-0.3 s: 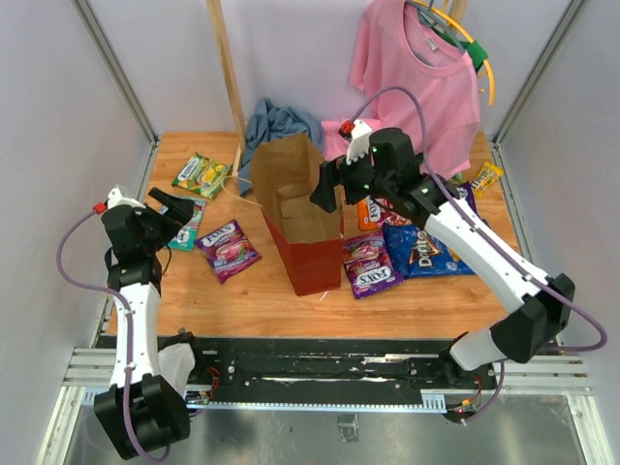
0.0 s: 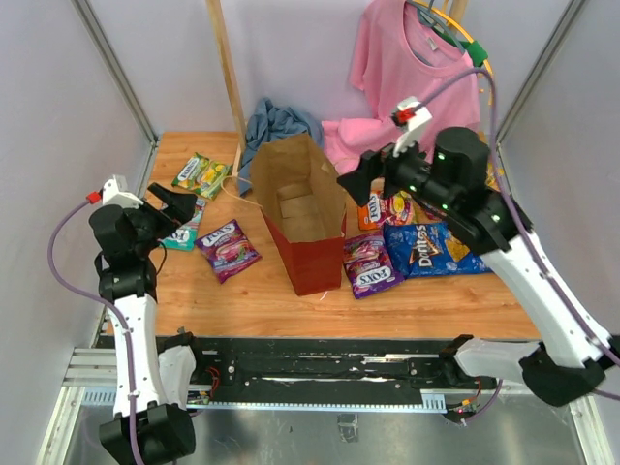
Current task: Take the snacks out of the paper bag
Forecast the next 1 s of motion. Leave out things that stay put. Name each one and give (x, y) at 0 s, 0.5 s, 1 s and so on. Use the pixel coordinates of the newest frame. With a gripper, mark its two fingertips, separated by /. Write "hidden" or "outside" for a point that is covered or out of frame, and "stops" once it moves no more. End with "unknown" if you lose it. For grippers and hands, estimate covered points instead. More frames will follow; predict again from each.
robot's left gripper: (170, 211)/(194, 195) (186, 205)/(217, 194) (190, 224)/(220, 216)
robot's right gripper: (338, 178)/(370, 158) (383, 205)/(412, 202) (404, 220)/(436, 225)

